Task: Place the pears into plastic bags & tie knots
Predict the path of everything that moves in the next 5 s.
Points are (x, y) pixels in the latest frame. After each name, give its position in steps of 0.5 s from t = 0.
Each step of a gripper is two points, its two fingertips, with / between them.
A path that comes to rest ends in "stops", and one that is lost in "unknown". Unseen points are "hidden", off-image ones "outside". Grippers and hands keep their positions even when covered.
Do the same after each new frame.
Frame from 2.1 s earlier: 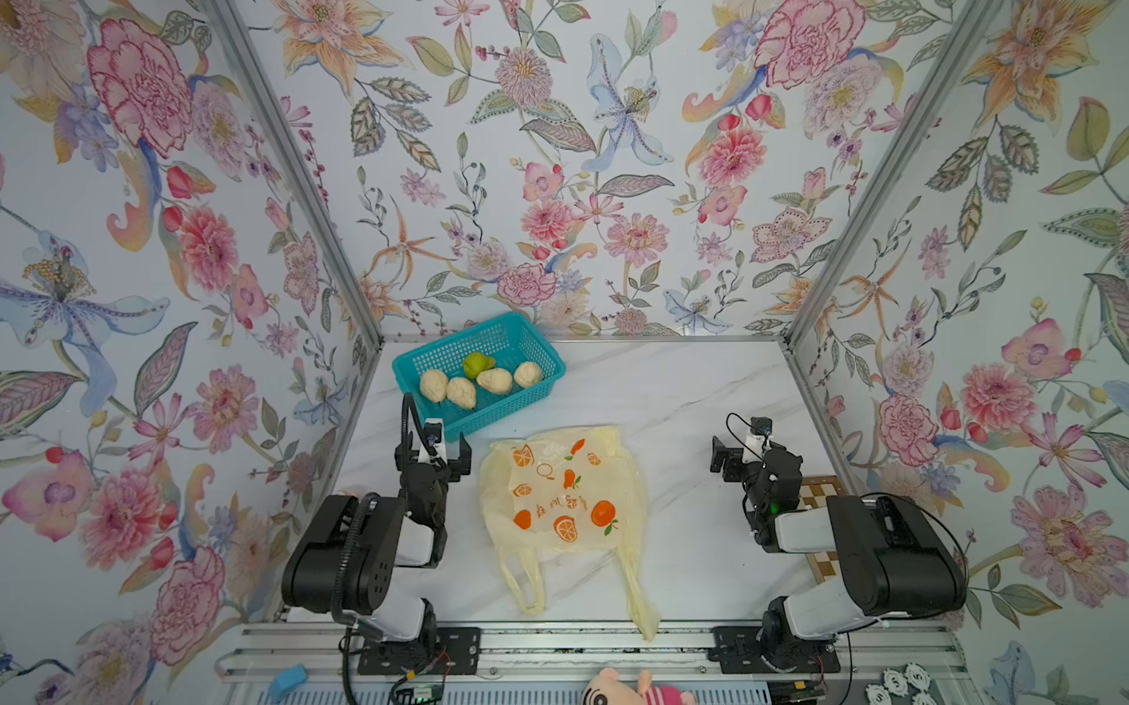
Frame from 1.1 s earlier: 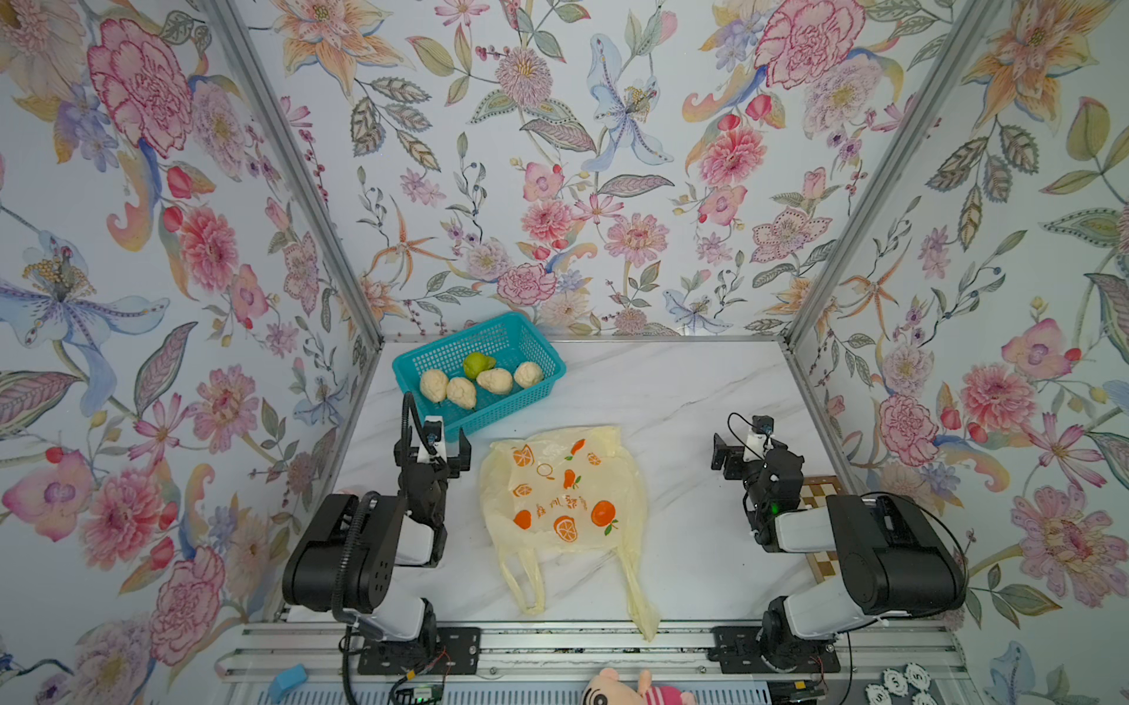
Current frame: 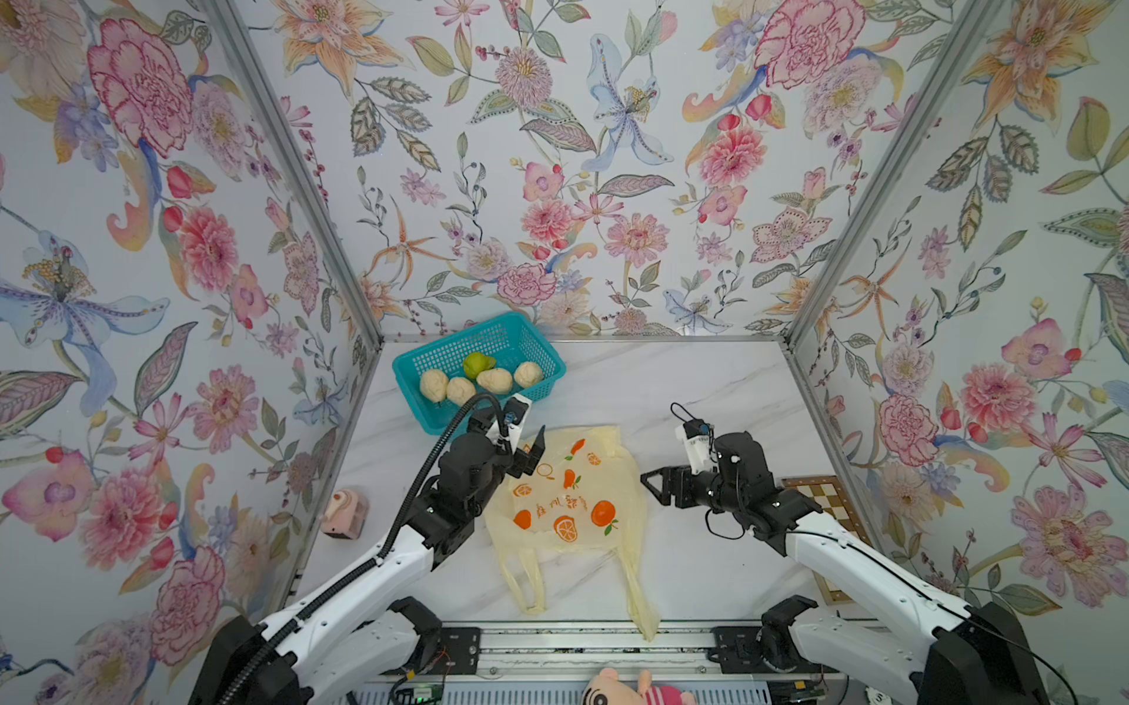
yellow plastic bag with orange print: (563, 502) (565, 492) (567, 482) (571, 474) (579, 469) (584, 464) (603, 444) (619, 428) (627, 428) (631, 432) (633, 441)
robot's left gripper: (501, 406)/(542, 427) (521, 412)/(557, 442) (551, 423)/(579, 460) (575, 428)/(601, 474) (585, 438)/(607, 486) (595, 451)/(608, 483) (621, 424)/(621, 424) (616, 395)/(617, 395) (624, 393)/(625, 393) (597, 387)/(598, 388) (534, 415)/(535, 415)
robot's right gripper: (642, 476)/(667, 473) (630, 601)/(654, 592) (638, 572)/(638, 572) (640, 506)/(640, 506) (647, 476)/(647, 476) (650, 455)/(650, 455) (664, 386)/(691, 387) (699, 415)/(725, 421) (653, 419)/(666, 422) (681, 399)/(681, 399) (728, 416)/(728, 416)

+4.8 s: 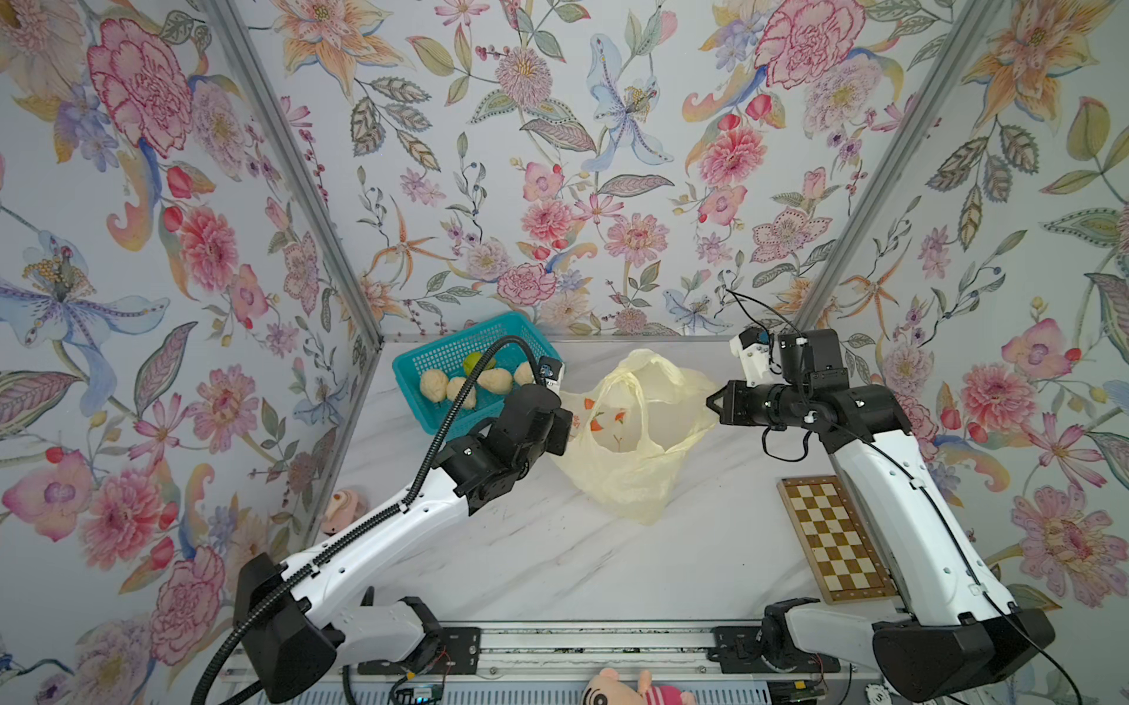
yellow plastic bag with orange print: (633, 435) (632, 449) (623, 453) (629, 453) (628, 454) (624, 446) (613, 444) (610, 447) (609, 441) (600, 415) (604, 422)
robot's left gripper: (554, 405)/(555, 405) (548, 417)/(549, 418) (585, 417)/(587, 417) (581, 418)/(582, 418) (578, 420)/(579, 420) (567, 417)/(567, 417) (555, 420)/(556, 420) (551, 420)/(552, 421) (546, 423)/(547, 423) (542, 401)/(542, 401) (542, 400)/(543, 400)
robot's right gripper: (708, 402)/(708, 402) (714, 424)/(714, 424) (660, 424)/(681, 423) (646, 417)/(667, 407) (617, 417)/(628, 410) (618, 408)/(619, 408) (614, 466)/(614, 466) (602, 576)/(602, 576) (615, 592)/(615, 592) (616, 559)/(614, 513) (617, 491)/(624, 452)

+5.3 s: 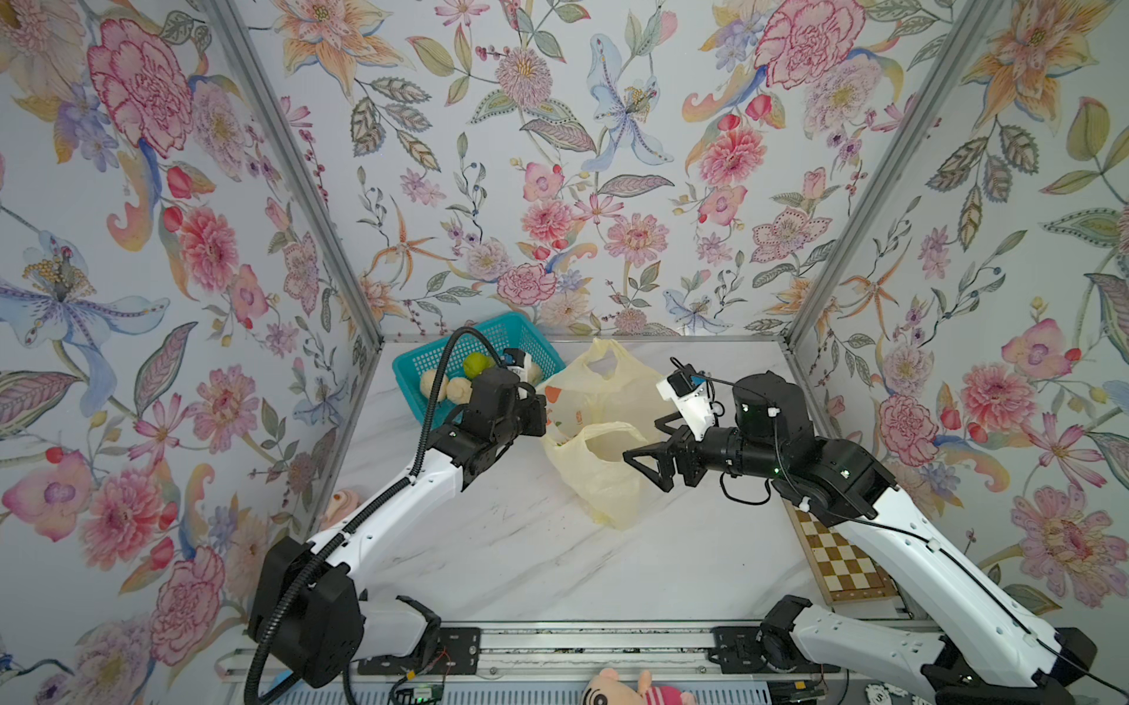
yellow plastic bag with orange print: (609, 432) (608, 427) (609, 425) (615, 430) (621, 434) (623, 435) (623, 435) (633, 437) (646, 439) (654, 440) (658, 442)
pale pear: (460, 393) (460, 393) (460, 393) (460, 393) (460, 393) (463, 394) (466, 390) (538, 381) (628, 374) hidden hidden
robot's left gripper: (542, 400)/(542, 401) (542, 401)/(543, 401) (542, 401)/(551, 402) (494, 345)/(528, 349) (442, 367)/(483, 366) (443, 388)/(476, 380) (451, 389)/(472, 382) (493, 340)/(516, 336) (621, 360)/(646, 368) (640, 422)/(672, 442) (628, 385)/(663, 407)
robot's right gripper: (625, 455)/(654, 425) (668, 391)/(701, 387) (666, 400)/(668, 400) (672, 405)/(672, 405) (674, 406)/(674, 406) (675, 408)/(675, 408) (676, 410)/(676, 410) (680, 413)/(680, 413) (693, 415)/(693, 415) (706, 417)/(706, 417) (707, 419)/(707, 419)

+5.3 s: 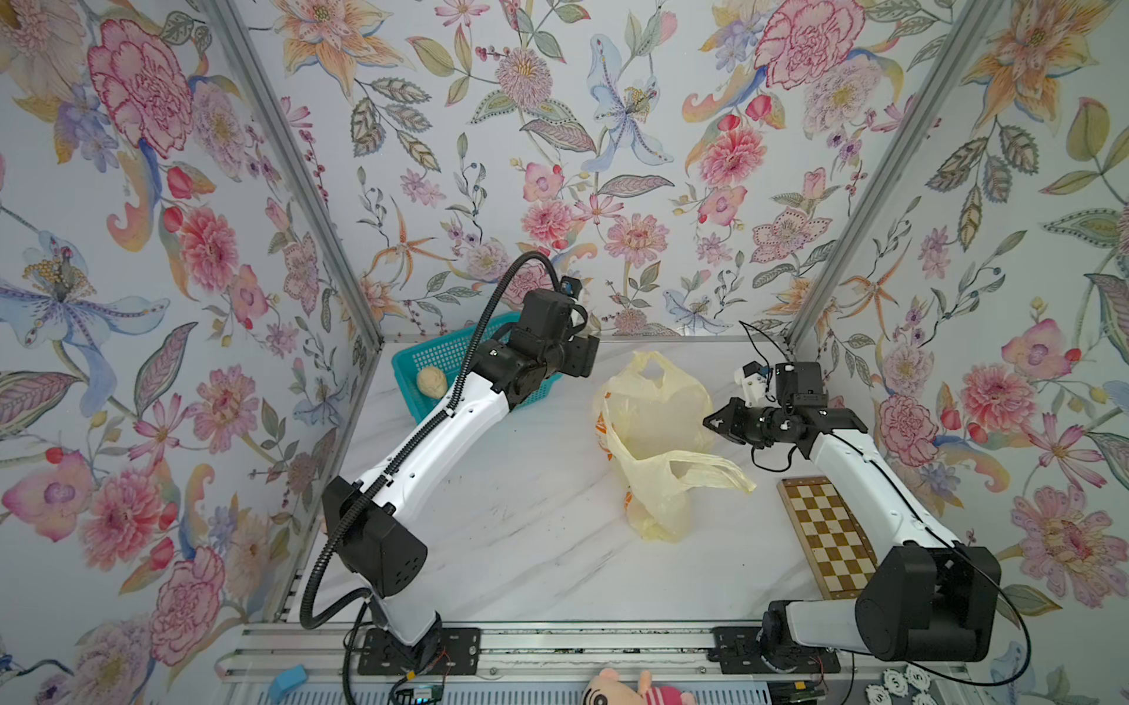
pale pear: hidden (496, 381) (496, 381) (497, 381) (490, 369) hidden hidden hidden hidden (619, 460) (619, 460)
robot's left gripper: (553, 333)/(592, 345) (476, 347)/(516, 341) (479, 375)/(511, 358) (481, 386)/(509, 367) (484, 374)/(503, 361) (542, 320)/(567, 318) (664, 385)/(685, 406) (633, 442)/(652, 473) (632, 430)/(651, 465) (547, 327)/(587, 347) (428, 351)/(467, 351)

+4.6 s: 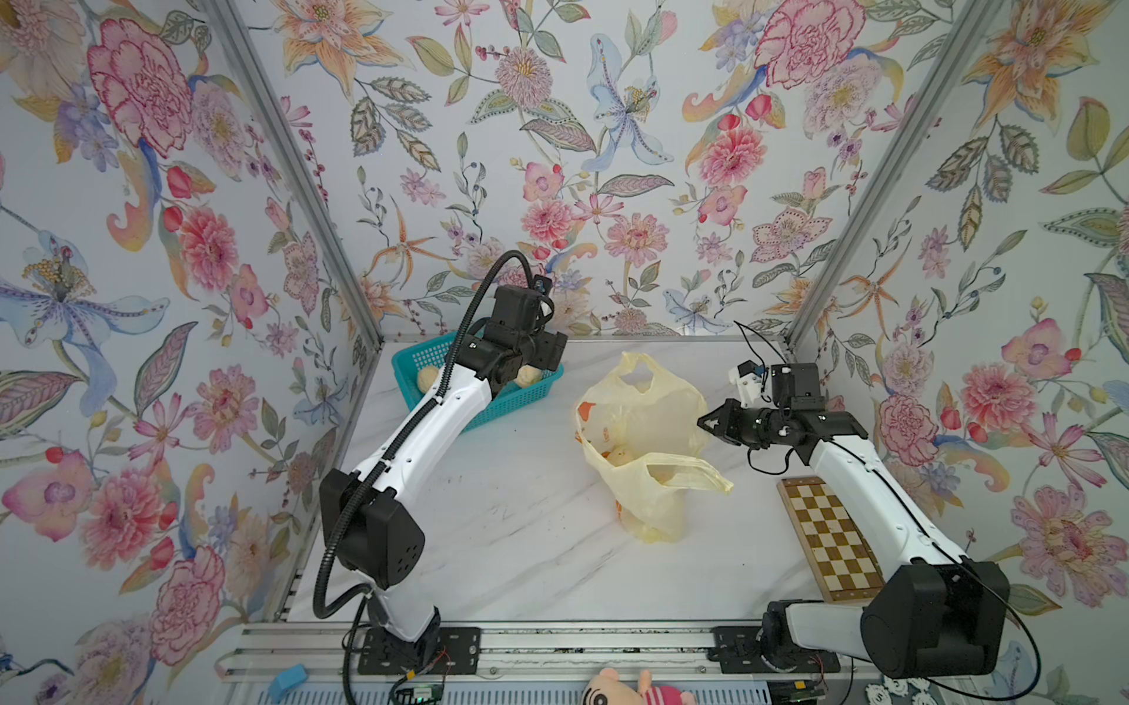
pale pear: (430, 381) hidden (430, 381) hidden hidden (545, 342) (647, 397) (672, 441) hidden hidden hidden
robot's left gripper: (516, 327)/(556, 341) (423, 351)/(461, 350) (417, 368)/(450, 364) (419, 384)/(444, 380) (428, 378)/(454, 374) (539, 334)/(565, 341) (647, 395)/(667, 418) (670, 443)/(691, 474) (657, 459)/(674, 489) (604, 492)/(618, 524) (612, 444)/(628, 477)

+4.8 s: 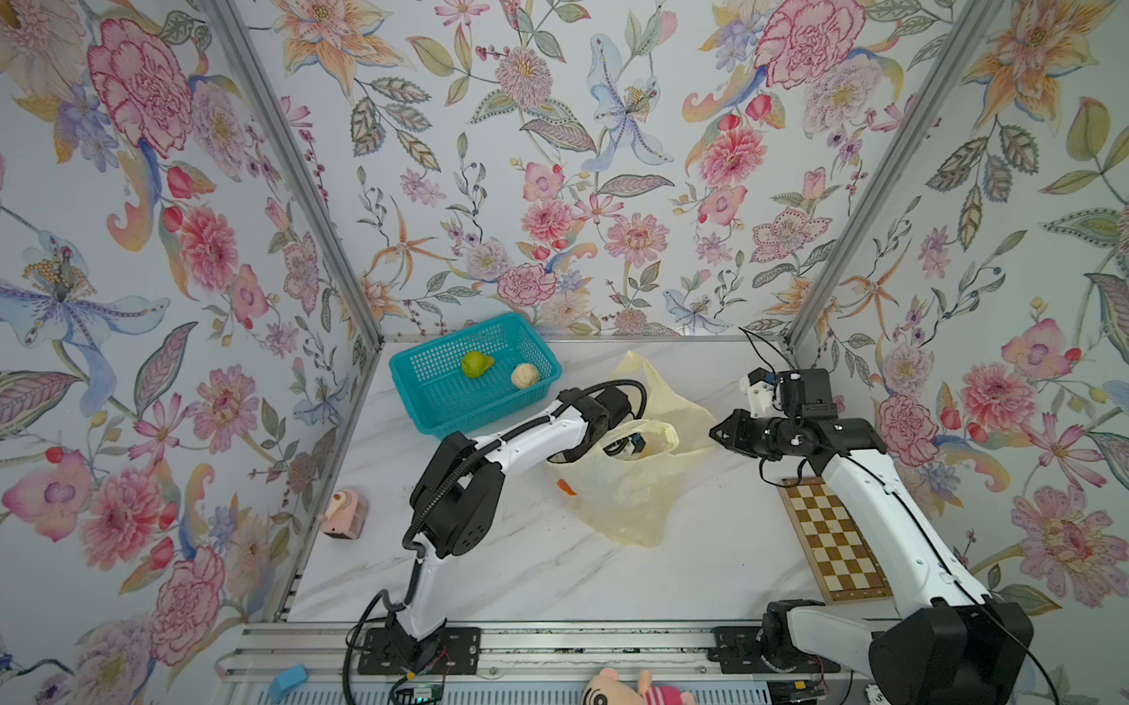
robot's left gripper: (587, 471)/(603, 502) (637, 446)/(652, 479) (649, 450)/(664, 492) (626, 465)/(643, 509) (643, 404)/(660, 452) (620, 365)/(638, 411) (534, 293)/(576, 316) (495, 331)/(531, 337) (508, 363)/(537, 364) (507, 365)/(537, 366) (503, 375)/(533, 379)
robot's right gripper: (711, 431)/(716, 433) (682, 438)/(703, 446) (691, 451)/(691, 451) (692, 451)/(693, 451) (692, 449)/(692, 449) stops

